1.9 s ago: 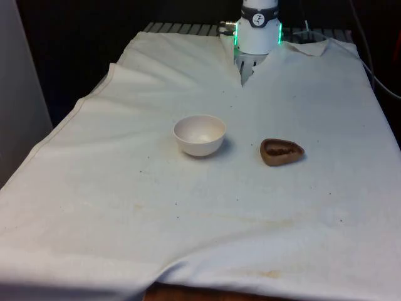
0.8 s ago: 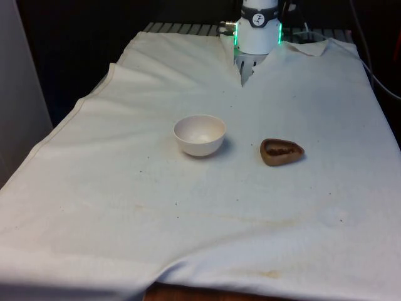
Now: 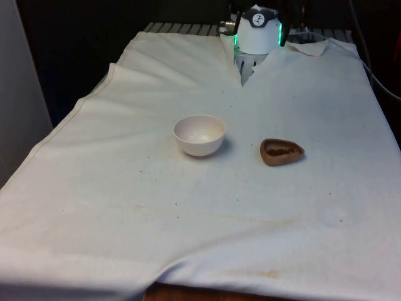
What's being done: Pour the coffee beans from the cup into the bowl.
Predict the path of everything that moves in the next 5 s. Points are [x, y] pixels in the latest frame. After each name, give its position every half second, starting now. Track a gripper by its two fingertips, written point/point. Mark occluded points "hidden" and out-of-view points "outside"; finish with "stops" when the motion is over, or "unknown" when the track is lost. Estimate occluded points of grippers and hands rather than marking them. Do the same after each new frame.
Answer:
black two-finger gripper: [235, 34]/[282, 46] [240, 43]/[288, 53] [241, 54]/[289, 60] [241, 80]/[287, 84] [242, 101]/[287, 105] [240, 122]/[284, 125] [235, 131]/[279, 134] [233, 137]/[276, 140] [232, 142]/[275, 143] [235, 146]/[278, 148] [242, 147]/[285, 149]

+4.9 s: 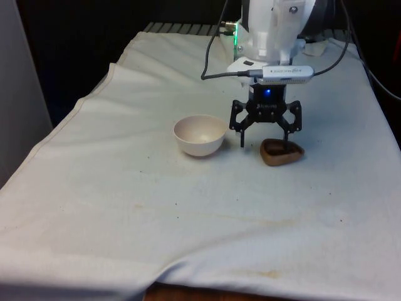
brown wooden cup: [281, 152] [281, 152] [281, 152] [281, 152] [280, 151] [279, 151] [280, 144] [278, 127] [268, 113] [251, 103] [233, 99]
black two-finger gripper: [242, 147]/[285, 149] [241, 149]/[283, 151] [240, 150]/[283, 152] [247, 154]/[277, 153] [255, 157]/[271, 153] [258, 157]/[269, 152] [257, 150]/[269, 145] [253, 133]/[267, 128] [242, 118]/[256, 113] [226, 108]/[241, 103] [208, 103]/[223, 98]

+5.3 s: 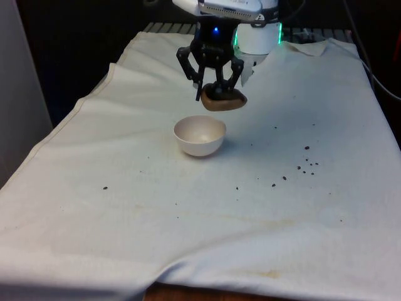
brown wooden cup: [222, 97] [208, 96] [195, 95] [180, 92] [171, 91] [170, 93] [175, 95] [173, 94] [170, 90] [173, 86] [181, 83]
black two-finger gripper: [197, 100]/[212, 95] [183, 97]/[198, 93] [171, 95]/[187, 92] [155, 91]/[172, 88] [147, 88]/[164, 86] [147, 87]/[164, 87] [152, 86]/[170, 87] [151, 82]/[169, 85] [149, 77]/[166, 80] [155, 70]/[171, 76] [164, 64]/[180, 71]

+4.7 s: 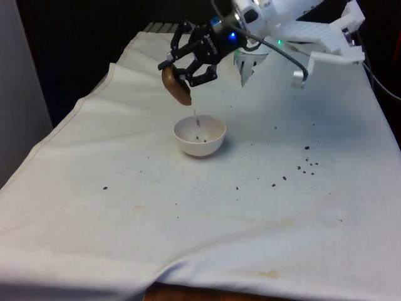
brown wooden cup: [177, 85] [184, 81] [191, 75] [199, 68] [204, 62] [202, 62] [190, 68] [191, 63] [193, 54] [195, 58] [195, 63]
black two-finger gripper: [159, 68]/[175, 74] [168, 61]/[183, 69] [178, 53]/[192, 62] [188, 43]/[201, 55] [195, 35]/[207, 49] [195, 35]/[206, 49] [184, 41]/[194, 56] [185, 36]/[195, 51] [188, 26]/[198, 41] [188, 30]/[199, 44] [187, 36]/[199, 50]

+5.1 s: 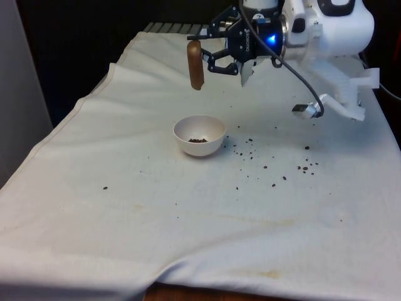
brown wooden cup: [195, 65] [197, 70] [200, 75] [202, 77] [205, 77] [210, 78] [216, 80] [220, 83] [219, 85] [216, 87] [214, 92]
black two-finger gripper: [187, 38]/[199, 51] [187, 45]/[199, 57] [189, 51]/[202, 63] [191, 54]/[203, 65] [193, 55]/[206, 66] [197, 57]/[210, 66] [202, 61]/[215, 70] [206, 66]/[219, 73] [204, 69]/[218, 75] [200, 73]/[214, 78] [197, 79]/[212, 84]

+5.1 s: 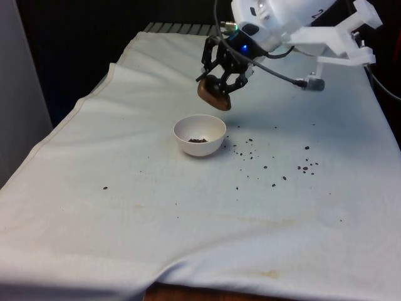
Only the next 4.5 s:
brown wooden cup: [214, 93] [216, 94] [219, 97] [222, 102] [224, 107] [222, 110] [219, 114] [215, 116] [214, 117] [212, 118]
black two-finger gripper: [196, 80]/[211, 85] [198, 83]/[213, 87] [200, 87]/[216, 90] [203, 93]/[218, 95] [205, 100]/[219, 101] [203, 104]/[218, 106] [200, 109]/[214, 110] [195, 110]/[211, 111] [190, 100]/[213, 108] [184, 90]/[215, 105]

